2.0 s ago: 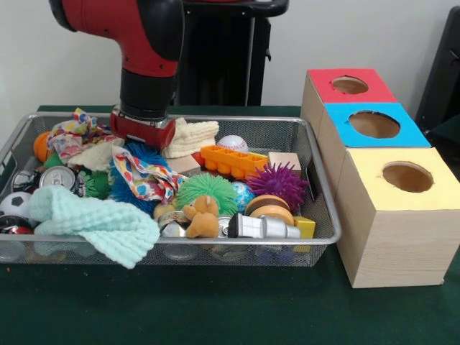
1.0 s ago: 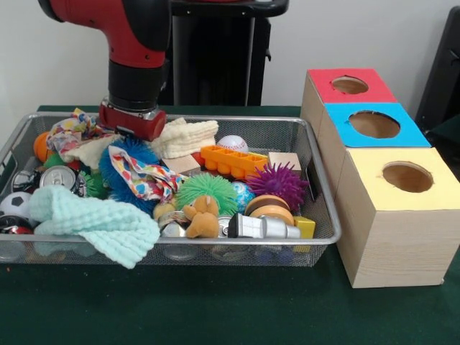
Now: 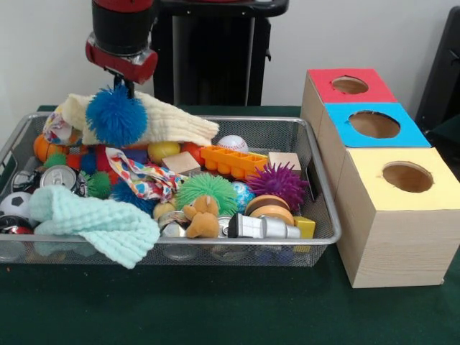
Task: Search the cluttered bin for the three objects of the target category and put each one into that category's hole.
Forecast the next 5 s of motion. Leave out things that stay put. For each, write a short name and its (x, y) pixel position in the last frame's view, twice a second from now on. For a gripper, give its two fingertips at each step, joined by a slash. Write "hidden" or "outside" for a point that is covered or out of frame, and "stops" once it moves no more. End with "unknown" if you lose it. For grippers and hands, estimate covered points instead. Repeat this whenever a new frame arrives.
blue spiky ball: (116, 116) (83, 101) (53, 97) (23, 104) (4, 135) (12, 188) (18, 209) stops
cream knitted cloth: (139, 121) (121, 117) (96, 121) (66, 128) (49, 140) (52, 161) (54, 168) stops
colourful polka-dot cloth: (72, 127) (73, 129) (72, 131) (78, 133) (84, 134) stops
gripper: (118, 105)/(118, 105) (85, 89)/(85, 89) (58, 84)/(57, 84) (15, 93)/(15, 93) outside (4, 121)/outside outside (42, 81)/(14, 69) (92, 93)/(64, 84) (134, 113)/(106, 107) (172, 127)/(143, 124)

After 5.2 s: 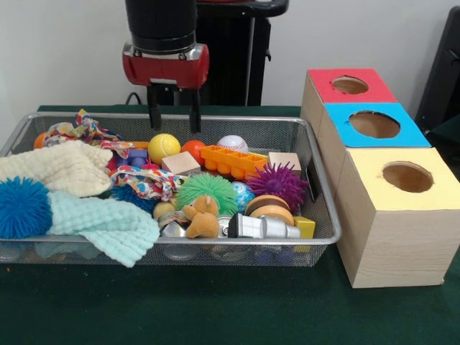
crumpled clear plastic with blue label: (198, 181) (198, 181) (198, 181) (198, 181) (198, 181) (195, 182) (182, 184) (173, 185) (172, 184) (176, 177) (187, 151)
colourful polka-dot cloth: (146, 181) (146, 181) (146, 181) (146, 181) (146, 181) (144, 177) (142, 167) stops
wooden cube: (181, 167) (181, 167) (181, 167) (181, 167) (180, 166) (176, 165) (169, 164) stops
gripper: (181, 131)/(152, 129) (202, 148)/(174, 147) (210, 160)/(183, 160) (215, 172)/(189, 173) (218, 181)/(193, 182) (207, 186)/(182, 186) (195, 190)/(171, 189) (184, 194)/(160, 192) (177, 193)/(164, 192) (180, 188)/(168, 186) (195, 147)/(182, 145)

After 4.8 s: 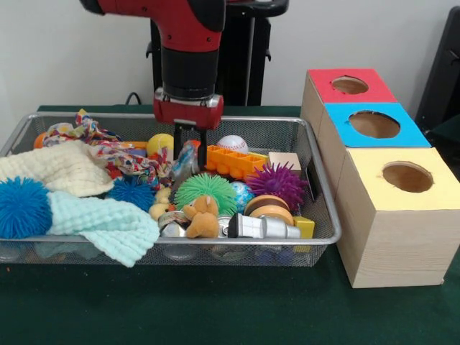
crumpled clear plastic with blue label: (185, 161) (193, 126) (217, 105) (248, 97) (280, 89) (315, 76) (351, 73) (358, 78) (356, 77) (362, 93) (378, 103)
colourful polka-dot cloth: (138, 164) (149, 163) (154, 163) stops
gripper: (192, 165)/(179, 163) (200, 122)/(188, 120) (221, 108)/(208, 105) (252, 101)/(240, 98) (284, 94)/(271, 92) (322, 78)/(309, 76) (355, 75)/(341, 74) (365, 81)/(350, 79) (363, 81)/(349, 79) (367, 96)/(352, 94) (383, 107)/(369, 105)

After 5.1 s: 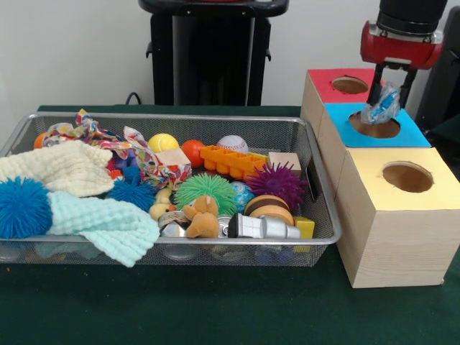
crumpled clear plastic with blue label: (382, 105) (369, 110) (346, 117) (336, 120) (350, 112) (351, 115) (350, 118) (357, 116) (370, 113) (370, 128) hidden
gripper: (387, 108)/(373, 106) (380, 111)/(366, 109) (346, 124)/(332, 122) (342, 124)/(328, 121) (357, 116)/(343, 113) (357, 119)/(343, 116) (356, 123)/(342, 120) (359, 120)/(345, 116) (376, 116)/(363, 112) (374, 138)/(361, 134) (365, 168)/(345, 162)

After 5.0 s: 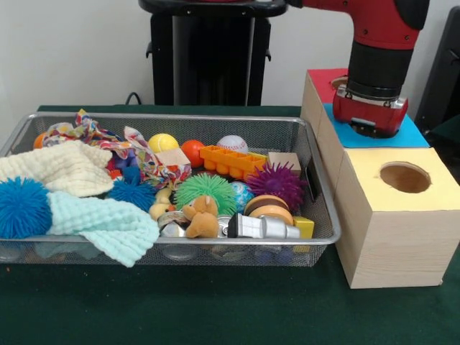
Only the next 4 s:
gripper: (364, 167)/(346, 162) (369, 165)/(344, 159) (373, 148)/(349, 141) (381, 102)/(357, 95) (360, 43)/(336, 35) (257, 45)/(236, 35) (215, 76)/(195, 66) (237, 84)/(214, 75) (217, 88)/(193, 80)

